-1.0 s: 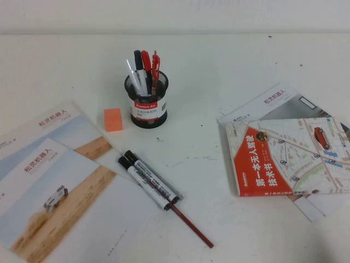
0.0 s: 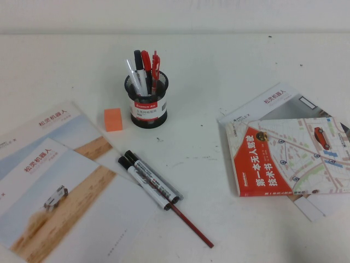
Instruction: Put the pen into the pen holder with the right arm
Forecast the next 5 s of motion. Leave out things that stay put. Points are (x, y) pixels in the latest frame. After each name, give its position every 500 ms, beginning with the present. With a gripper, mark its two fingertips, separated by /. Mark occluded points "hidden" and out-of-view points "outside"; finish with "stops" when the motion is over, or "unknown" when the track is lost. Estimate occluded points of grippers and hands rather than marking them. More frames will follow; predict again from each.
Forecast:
white marker with black cap: (144, 183) (144, 183) (144, 183) (144, 183) (144, 183) (144, 183) (144, 182) (144, 181) (99, 105) (102, 44) (126, 39)
red pencil: (178, 212) (178, 212) (178, 212) (178, 212) (178, 212) (179, 212) (181, 209) (183, 206) (184, 204) stops
black robot gripper: outside outside outside (308, 150)/(325, 179) (216, 160)/(231, 169) (147, 172)/(165, 176) (137, 185)/(157, 184) (128, 197)/(149, 191) (92, 125)/(107, 106) (97, 68)/(100, 35) (121, 58)/(117, 24)

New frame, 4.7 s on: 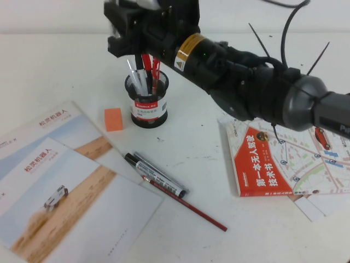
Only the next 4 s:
white marker with black cap: (116, 24) (133, 50) (150, 76) (153, 79) (156, 81) (159, 83) stops
black robot gripper: (111, 48)/(107, 9) (127, 64)/(123, 34) (143, 80)/(139, 58) (203, 117)/(198, 81) (264, 153)/(256, 105) (312, 182)/(303, 123) outside outside outside

